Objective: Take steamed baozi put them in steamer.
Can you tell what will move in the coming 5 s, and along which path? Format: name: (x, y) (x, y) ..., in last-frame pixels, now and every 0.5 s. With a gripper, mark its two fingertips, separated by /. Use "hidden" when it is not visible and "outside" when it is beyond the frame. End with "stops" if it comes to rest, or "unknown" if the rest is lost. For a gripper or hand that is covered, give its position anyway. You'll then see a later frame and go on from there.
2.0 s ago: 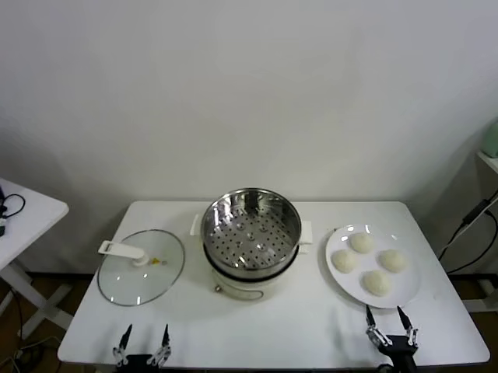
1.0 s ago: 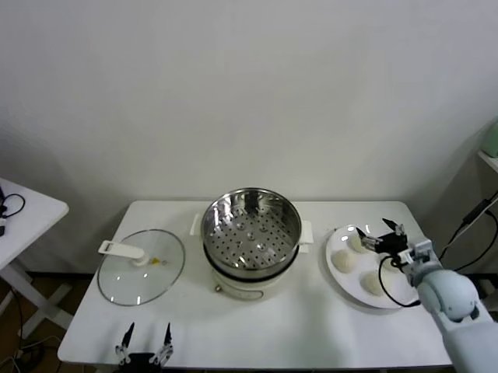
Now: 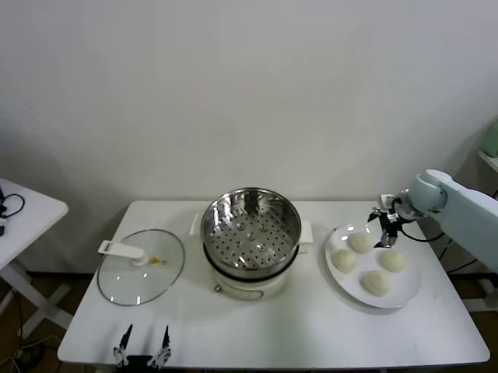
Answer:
white steamed bun: (362, 242) (362, 242) (360, 242) (358, 236) (357, 225) (348, 209) (308, 190) (268, 197) (254, 207) (253, 211) (253, 214)
robot's left gripper: (128, 326)/(163, 326) (122, 331)/(157, 332) (120, 335)/(155, 336) (119, 336)/(154, 336) (117, 338)/(152, 339) (118, 339)/(153, 339) (116, 339)/(152, 339) (113, 340)/(150, 340) stops
robot's right gripper: (373, 225)/(379, 251) (368, 226)/(376, 249) (361, 230)/(369, 253) (358, 232)/(365, 251) (358, 223)/(366, 240) (341, 199)/(355, 216) (295, 182)/(316, 195) (253, 192)/(276, 199) (245, 202)/(266, 207) (244, 206)/(265, 211) (242, 203)/(268, 212)

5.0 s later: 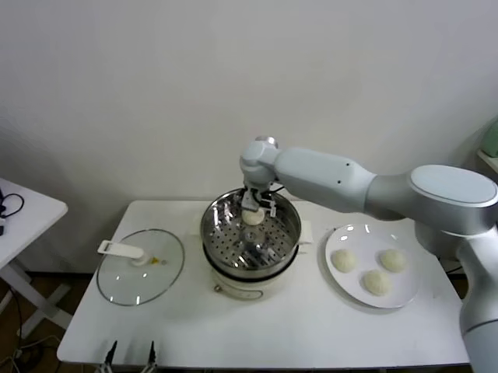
white steamed bun: (344, 260) (344, 260) (344, 260) (344, 260) (343, 260) (342, 260) (342, 246) (314, 238) (278, 233) (243, 227) (231, 229)
robot's left gripper: (112, 343)/(148, 342) (113, 344)/(149, 344) (116, 345)/(152, 346) (113, 350)/(149, 351) (112, 353)/(147, 354) (111, 350)/(147, 351) (110, 351)/(145, 352) (111, 350)/(147, 351) (114, 346)/(149, 348) stops
robot's right gripper: (242, 203)/(268, 212) (278, 183)/(302, 201) (339, 210)/(353, 236) (351, 241)/(359, 267) (343, 247)/(348, 272) (341, 252)/(345, 271) (342, 241)/(347, 259) (318, 203)/(324, 223) (266, 199)/(271, 220) (237, 213)/(243, 233) (227, 220)/(232, 239)

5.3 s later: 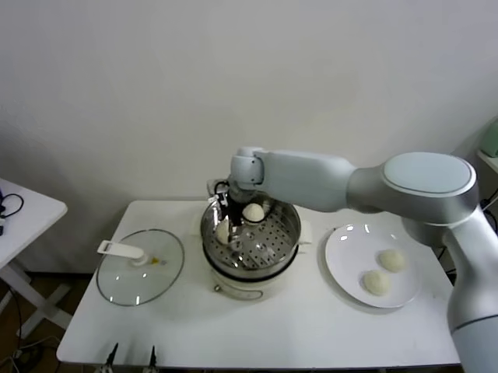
white steamed bun: (377, 282) (377, 282) (377, 282) (377, 282) (376, 282) (375, 281) (371, 274) (339, 231) (298, 238) (262, 246) (249, 255)
robot's right gripper: (226, 217)/(232, 241) (254, 203)/(263, 230) (330, 222)/(343, 250) (366, 250)/(379, 278) (373, 265)/(385, 292) (373, 272)/(383, 294) (369, 267)/(377, 286) (335, 224)/(348, 242) (281, 218)/(304, 233) (251, 241)/(275, 249) (239, 250)/(261, 255)

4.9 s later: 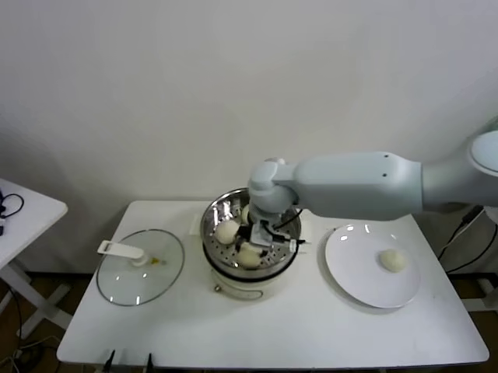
white steamed bun: (393, 260) (393, 260) (393, 260) (393, 260) (393, 260) (393, 260) (393, 260) (386, 248) (366, 214) (319, 211) (286, 216)
robot's right gripper: (240, 249)/(263, 255) (234, 248)/(261, 255) (262, 223)/(291, 236) (336, 207)/(356, 231) (379, 228)/(393, 254) (391, 246)/(405, 271) (391, 251)/(403, 273) (394, 248)/(404, 268) (370, 209)/(378, 230) (316, 196)/(323, 218) (287, 205)/(294, 227)

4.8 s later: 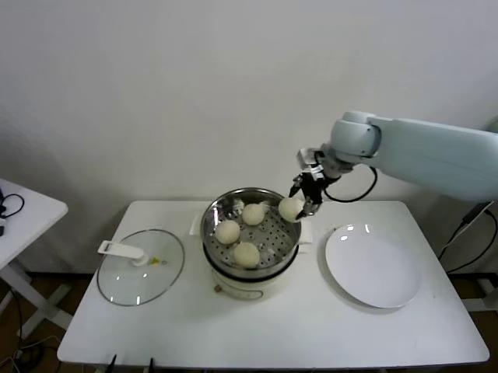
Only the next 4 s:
white steamed bun: (291, 209) (280, 226) (277, 233) stops
robot's left gripper: (112, 357)/(147, 360) (113, 358)/(148, 361) (111, 357)/(146, 360) (110, 357)/(146, 360) (113, 348)/(149, 351) (114, 344)/(149, 346) (111, 339)/(147, 340) stops
robot's right gripper: (295, 198)/(302, 220) (281, 217)/(287, 237) (278, 221)/(284, 243) (280, 205)/(287, 232) (280, 186)/(273, 214) (297, 202)/(280, 227) (315, 260)/(290, 280) (336, 302)/(306, 315) (345, 318)/(314, 326)

